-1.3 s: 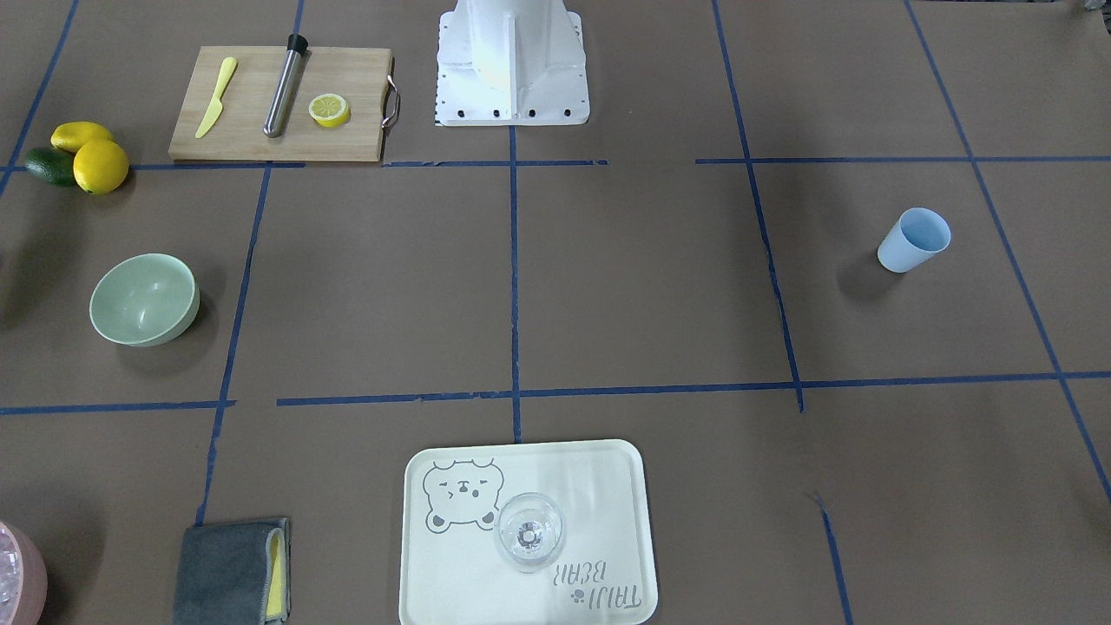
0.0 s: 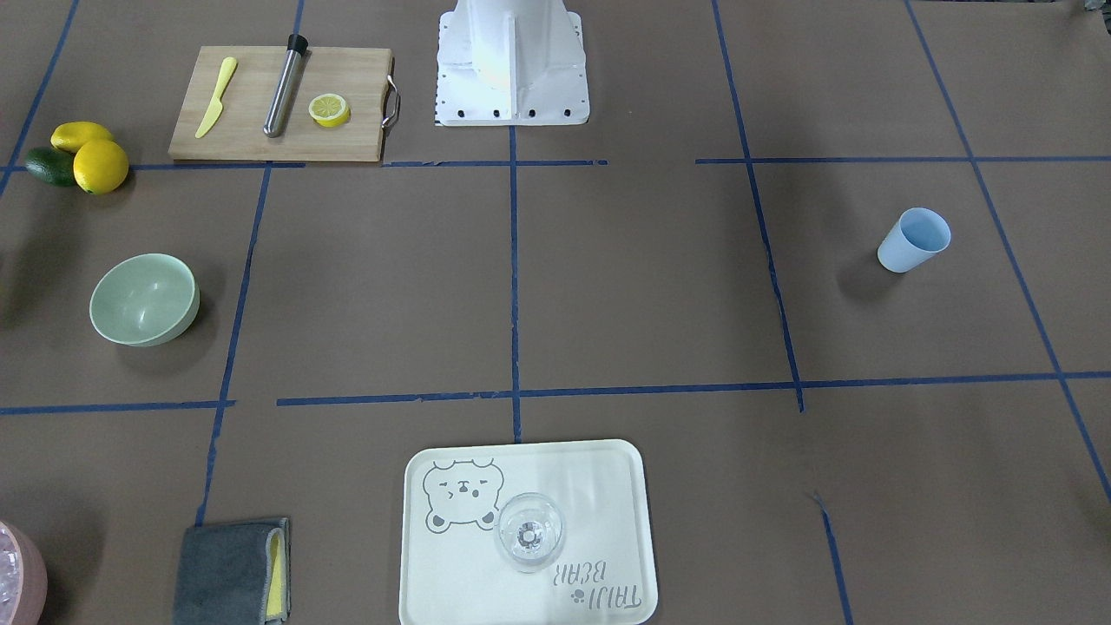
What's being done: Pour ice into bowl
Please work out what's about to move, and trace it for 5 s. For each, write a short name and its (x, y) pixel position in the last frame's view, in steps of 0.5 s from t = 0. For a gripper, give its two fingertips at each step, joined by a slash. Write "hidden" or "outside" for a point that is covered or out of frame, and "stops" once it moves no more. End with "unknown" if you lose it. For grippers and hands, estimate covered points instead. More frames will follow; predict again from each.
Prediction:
green bowl: (144, 299) (144, 299) (144, 299) (144, 299) (144, 299) (151, 295) (181, 280) (212, 265) (333, 241) (487, 215) (520, 223)
robot's right gripper: outside outside outside (90, 274)/(23, 289) (129, 296)/(68, 307) (137, 306)/(82, 312) (116, 306)/(109, 307) (152, 281)/(148, 282) (313, 248)/(310, 248) (446, 220)/(443, 221) (532, 225)/(529, 225)

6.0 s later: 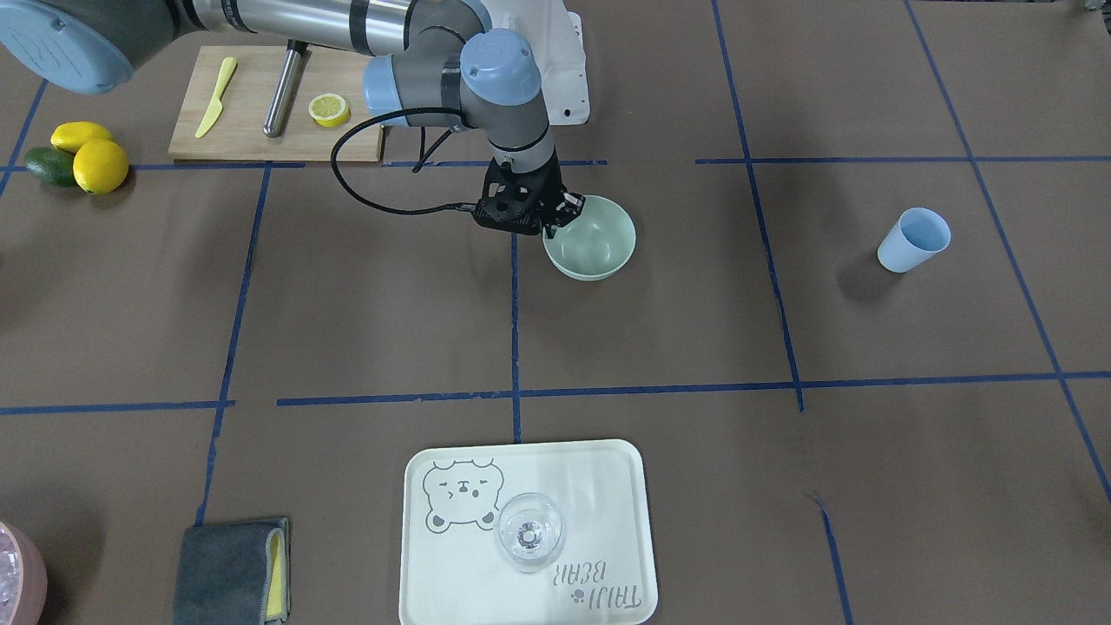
robot's left gripper: outside outside outside/(1090, 204) (1039, 204)/(981, 187) (972, 193)/(923, 190) (943, 190)/(895, 189) (942, 198)/(891, 201) (936, 202)/(886, 208) (943, 216)/(891, 222) (943, 227)/(891, 233) (937, 238)/(884, 244)
robot's right gripper: (550, 233)/(547, 232) (558, 236)/(529, 231) (492, 228)/(435, 219) (376, 228)/(317, 224) stops

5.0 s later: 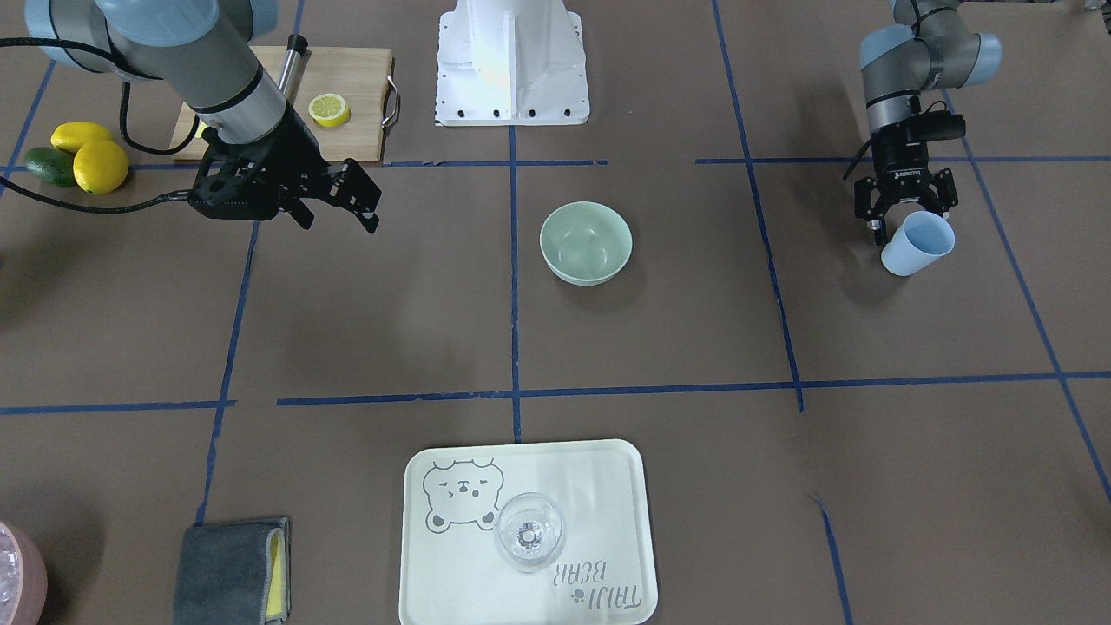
light blue cup: (917, 243) (917, 243) (917, 243) (920, 244) (925, 245) (932, 248) (892, 239) (851, 229) (773, 214) (704, 206) (684, 214)
robot's left gripper: (938, 238)/(885, 245) (940, 243)/(886, 250) (934, 248)/(881, 255) (948, 254)/(896, 262) (950, 260)/(898, 269) (947, 266)/(900, 275) (940, 271)/(900, 276) (872, 269)/(826, 266) (800, 247)/(749, 244) (715, 240)/(669, 240) (678, 243)/(646, 251)

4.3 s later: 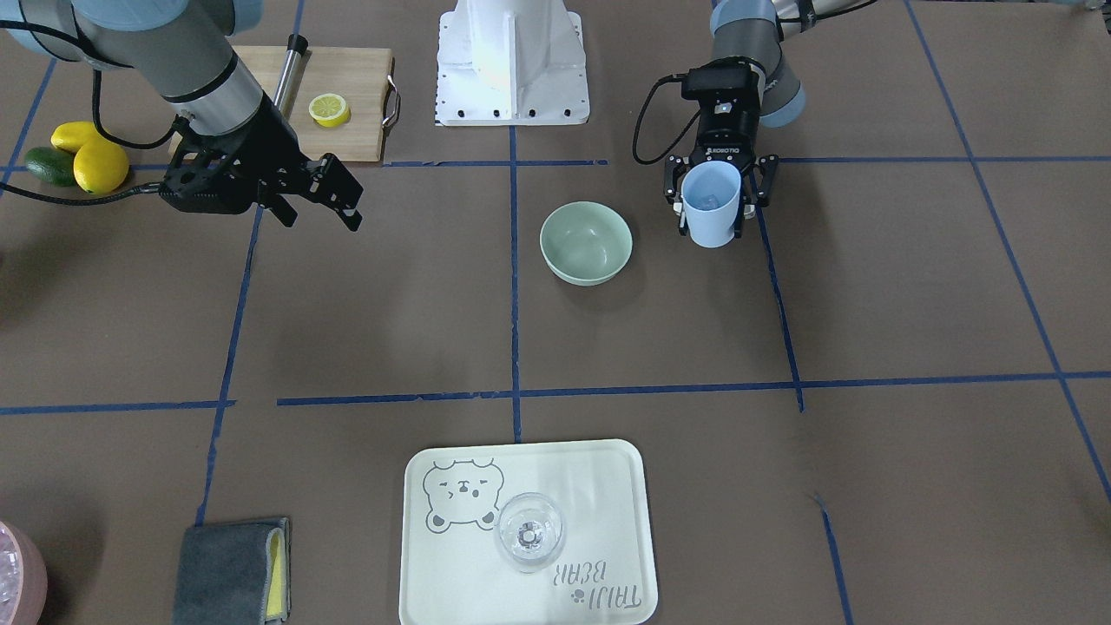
light blue cup: (710, 203) (690, 212) (671, 220) (651, 228) (640, 227) (630, 225) (637, 216) (687, 205) (780, 206) (850, 212) (905, 221)
robot's left gripper: (736, 239)/(687, 237) (681, 244)/(644, 249) (672, 244)/(654, 256) (659, 249)/(663, 259) (656, 253)/(671, 259) (630, 247)/(653, 252) (635, 237)/(657, 245) (706, 227)/(691, 240) (815, 232)/(769, 237) (875, 240)/(830, 240) (917, 249)/(878, 250)
robot's right gripper: (356, 226)/(297, 223) (355, 230)/(296, 226) (357, 230)/(297, 226) (357, 229)/(297, 225) (350, 230)/(291, 226) (346, 234)/(287, 228) (342, 239)/(284, 231) stops

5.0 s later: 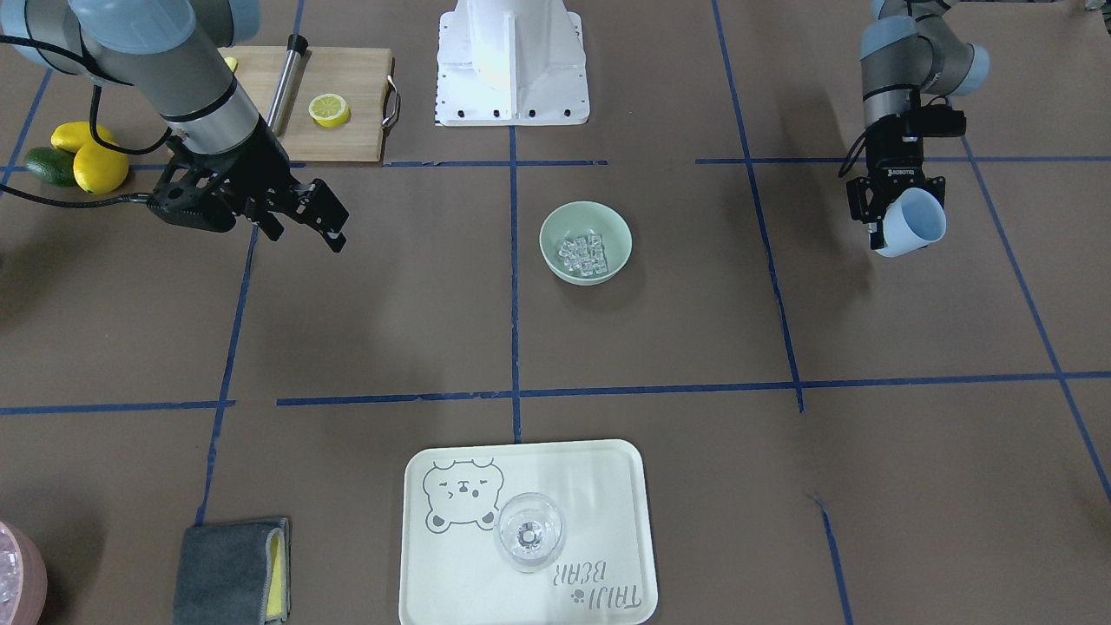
robot's left gripper: (919, 249)/(880, 251) (930, 254)/(892, 256) (928, 257)/(890, 260) (926, 261)/(888, 265) (924, 262)/(886, 266) (930, 256)/(876, 261) (932, 246)/(877, 248) (935, 225)/(880, 222) (923, 197)/(870, 184) (974, 174)/(919, 158) (1034, 169)/(976, 150)
robot's right gripper: (340, 247)/(283, 237) (342, 244)/(285, 235) (350, 243)/(292, 234) (355, 240)/(297, 232) (359, 238)/(301, 231) (365, 236)/(306, 229) (368, 235)/(309, 229) (370, 234)/(311, 228) (391, 220)/(332, 217) (475, 182)/(419, 183) (543, 193)/(488, 192)

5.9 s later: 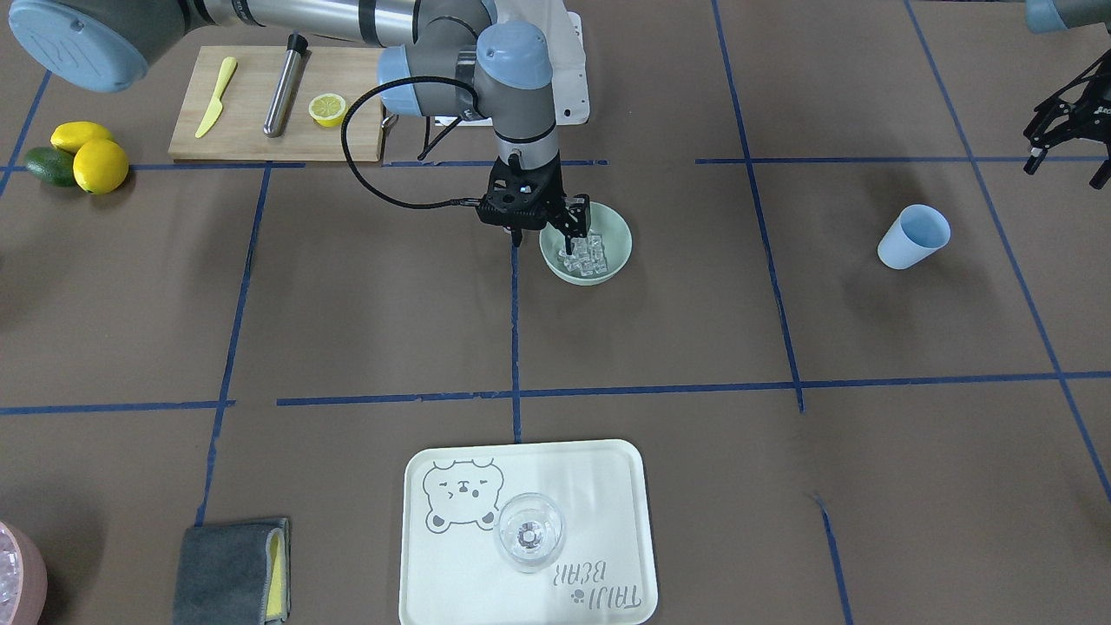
green bowl: (585, 243) (581, 239) (571, 235) (437, 244) (303, 253) (234, 257) (180, 260) (127, 262) (130, 270) (134, 277) (135, 281)
ice cubes: (583, 255) (578, 250) (568, 245) (441, 254) (314, 264) (248, 267) (198, 269) (148, 271) (150, 278) (153, 285) (155, 288)
robot's left gripper: (1092, 187)/(1030, 173) outside/(1053, 183) outside/(1064, 188) (1097, 200)/(1043, 187) (1078, 208)/(1026, 200) outside/(1090, 227) outside stops
robot's right gripper: (568, 249)/(519, 242) (552, 249)/(538, 247) (532, 236)/(528, 236) (410, 249)/(407, 249) (267, 265)/(264, 265) (170, 254)/(167, 254) (99, 265)/(96, 265) (96, 272)/(92, 273) (105, 289)/(102, 289) (111, 289)/(102, 289) (120, 276)/(67, 282)

